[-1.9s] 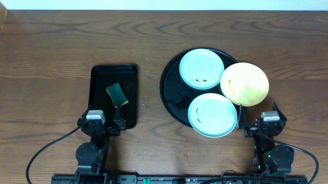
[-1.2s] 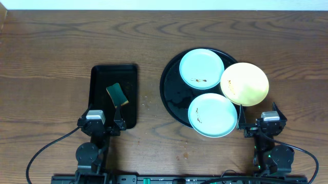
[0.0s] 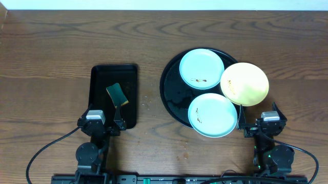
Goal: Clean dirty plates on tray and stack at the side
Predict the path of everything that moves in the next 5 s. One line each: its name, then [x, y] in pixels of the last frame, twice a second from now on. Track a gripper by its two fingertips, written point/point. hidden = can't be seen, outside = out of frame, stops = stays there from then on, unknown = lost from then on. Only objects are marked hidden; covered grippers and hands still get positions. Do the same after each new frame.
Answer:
robot's right gripper: [241, 105]/[271, 103] [241, 105]/[271, 103] [242, 105]/[272, 102] [240, 105]/[269, 101] [246, 104]/[277, 102] [239, 104]/[250, 105] [240, 120]/[249, 123] [237, 117]/[243, 120] [233, 120]/[236, 122] [232, 121]/[232, 121] [231, 116]/[231, 116]

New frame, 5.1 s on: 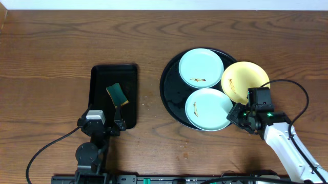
light blue plate: [209, 109] [203, 108] [201, 108] [201, 106] [201, 104] [200, 103] [199, 104] stops
robot's left gripper: [92, 105]/[117, 104] [92, 105]/[117, 104] [92, 105]/[117, 104] [92, 105]/[117, 104] [92, 105]/[117, 104] [92, 105]/[117, 104] [92, 105]/[117, 104] [90, 101]/[117, 100] [100, 84]/[125, 83] [106, 99]/[127, 94] [108, 103]/[124, 100]
robot's right gripper: [231, 116]/[231, 116] [225, 112]/[225, 113] [223, 110]/[224, 110] [221, 110]/[227, 113] [221, 105]/[222, 105] [219, 108]/[221, 108] stops

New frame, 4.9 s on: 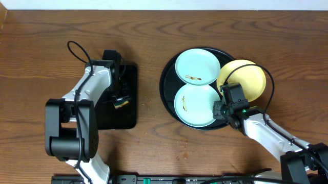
green and yellow sponge: [118, 96] [117, 96] [116, 97] [115, 96] [115, 96] [114, 97] [113, 99] [113, 101] [110, 98] [105, 88] [106, 88]
robot's left gripper: [110, 103]/[125, 100] [109, 104]/[122, 101] [107, 104]/[122, 101] [106, 95]/[121, 91] [111, 89]/[112, 89] [108, 94]/[112, 93] [102, 98]/[117, 95] [106, 98]/[113, 96] [104, 90]/[105, 90] [96, 80]/[97, 79] [97, 80]/[99, 79]

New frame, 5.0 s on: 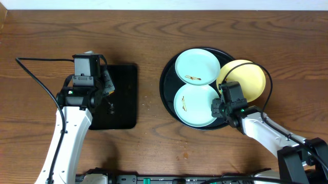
green and yellow sponge: [106, 88] [114, 88] [123, 87] [131, 86] [167, 94] [181, 99] [183, 99] [184, 99] [184, 103] [185, 104] [190, 105]
robot's left gripper: [97, 80]/[99, 79] [103, 81]/[104, 81] [117, 84]/[118, 84] [129, 78]/[130, 78] [177, 85]/[178, 86] [181, 93]/[182, 94] [182, 93]/[183, 93] [184, 94]/[185, 94] [184, 97]/[185, 97] [184, 98]/[185, 98] [193, 102]/[194, 102]

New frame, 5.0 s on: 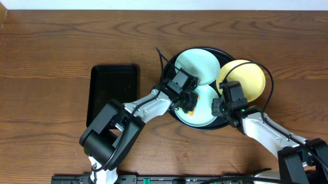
green and yellow sponge: [190, 105] [197, 114] [195, 104] [190, 101] [187, 102] [193, 103] [194, 104] [184, 104] [188, 104] [195, 98] [196, 103]
robot's left gripper: [193, 102]/[194, 102] [201, 112]/[202, 112] [201, 90]/[202, 91] [189, 98]/[190, 98] [186, 96]/[187, 96] [197, 103]/[198, 103] [191, 96]/[192, 96] [182, 98]/[184, 99] [188, 101]/[190, 101] [196, 93]/[197, 93] [191, 92]/[192, 92]

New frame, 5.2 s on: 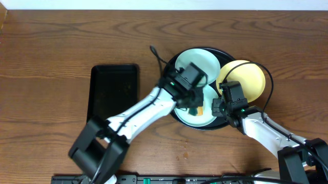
green and yellow sponge: [196, 105] [191, 104] [189, 105] [189, 107] [190, 109] [189, 105] [169, 99] [129, 96] [114, 99] stops
light blue plate: [196, 105] [196, 105] [196, 105] [196, 105] [196, 105] [196, 105] [196, 104] [196, 104] [199, 105] [207, 106] [218, 103]
robot's left gripper: [195, 100]/[196, 100] [187, 98]/[189, 98] [184, 101]/[185, 101] [185, 108]/[186, 108] [185, 107]/[186, 107] [183, 97]/[184, 96] [180, 85]/[181, 84] [119, 89]/[121, 88] [101, 98]/[112, 95] [96, 100]/[116, 94] [96, 100]/[116, 94]
robot's right gripper: [218, 103]/[218, 103] [218, 103]/[218, 103] [218, 103]/[218, 103] [218, 103]/[218, 103] [218, 103]/[218, 103] [217, 103]/[217, 103] [216, 104]/[218, 104] [217, 104]/[217, 104] [217, 104]/[217, 104] [227, 101]/[227, 101] [239, 89]/[239, 89]

